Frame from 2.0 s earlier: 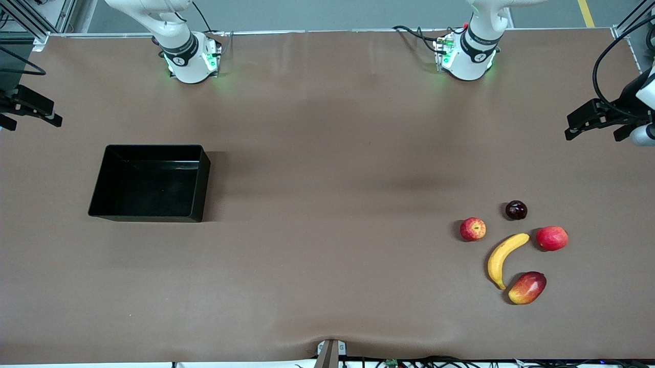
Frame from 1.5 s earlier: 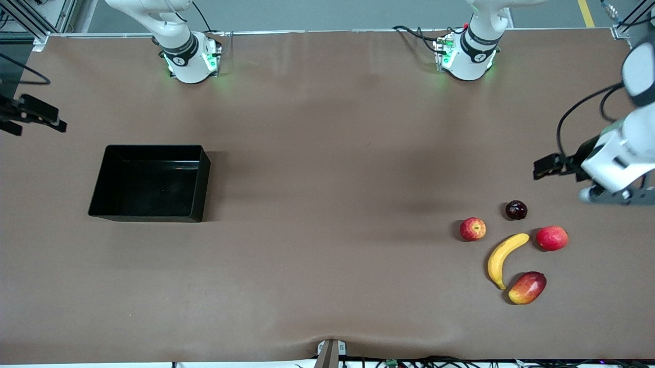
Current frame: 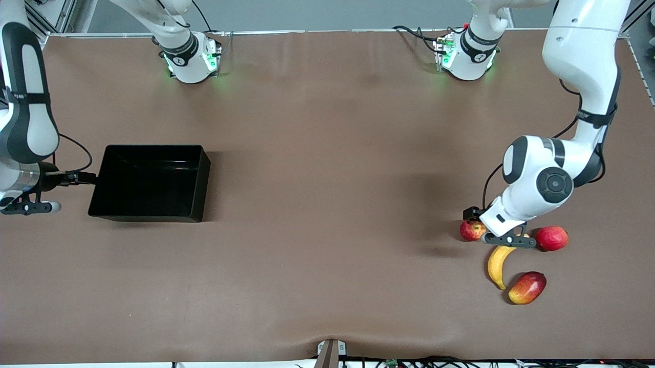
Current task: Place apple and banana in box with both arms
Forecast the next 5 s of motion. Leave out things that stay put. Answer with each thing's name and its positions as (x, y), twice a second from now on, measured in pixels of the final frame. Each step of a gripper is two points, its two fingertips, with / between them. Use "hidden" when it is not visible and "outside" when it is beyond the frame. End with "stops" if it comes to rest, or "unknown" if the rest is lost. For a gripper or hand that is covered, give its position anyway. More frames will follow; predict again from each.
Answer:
black box: (150, 183) (151, 181) (152, 178) (154, 176) (184, 181) (274, 189) (337, 195) (346, 196) (355, 196) (360, 196) (360, 197)
red-yellow apple: (473, 229) (475, 229) (477, 229) (479, 228) (489, 217) (484, 201) (456, 190) (428, 190) (399, 190) (387, 189) (387, 188)
robot's left gripper: (468, 221)/(497, 224) (462, 228)/(490, 231) (466, 233)/(485, 235) (472, 228)/(493, 231) (480, 215)/(503, 218) (477, 199)/(502, 201) (445, 186)/(469, 186) (407, 182)/(429, 181) (382, 192)/(401, 192) (375, 188)/(393, 187) (373, 189)/(396, 188)
robot's right gripper: (67, 183)/(96, 181) (84, 183)/(105, 181) (110, 179)/(112, 178) (109, 175)/(110, 174) (135, 175)/(136, 175) (223, 179)/(224, 179) (290, 186)/(291, 186) (310, 191)/(311, 191) (293, 193)/(314, 194) (233, 201)/(264, 206) (133, 190)/(167, 195)

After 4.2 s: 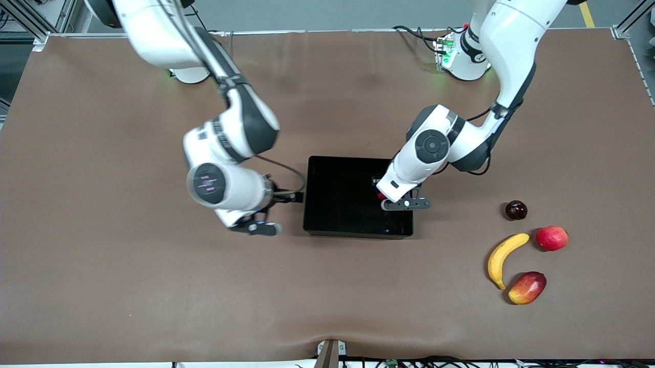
yellow banana: (504, 259) (504, 259) (504, 259) (504, 259) (504, 259) (504, 259) (504, 259) (489, 261) (438, 242) (371, 212) (346, 202)
robot's left gripper: (377, 190)/(396, 190) (375, 187)/(393, 187) (376, 193)/(404, 191) (428, 208)/(461, 208) (482, 228)/(512, 239) (491, 244)/(516, 261) (495, 250)/(507, 258) (488, 256)/(497, 263) (435, 235)/(447, 240) (359, 205)/(370, 207) (335, 198)/(346, 200)
robot's right gripper: (266, 196)/(296, 199) (186, 196)/(219, 202) (99, 179)/(134, 183) (53, 133)/(94, 135) (36, 138)/(79, 139) (32, 134)/(76, 135) (20, 134)/(65, 132) (17, 130)/(62, 129) (14, 133)/(59, 132) (20, 126)/(63, 125) (18, 126)/(58, 125)

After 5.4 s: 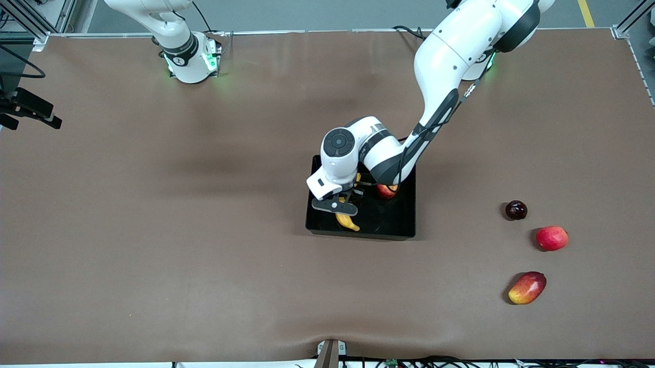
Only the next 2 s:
robot's left gripper: (336, 200)/(346, 202) (330, 203)/(351, 207) (361, 219)/(395, 220) (438, 209)/(476, 200) (506, 190)/(548, 183)

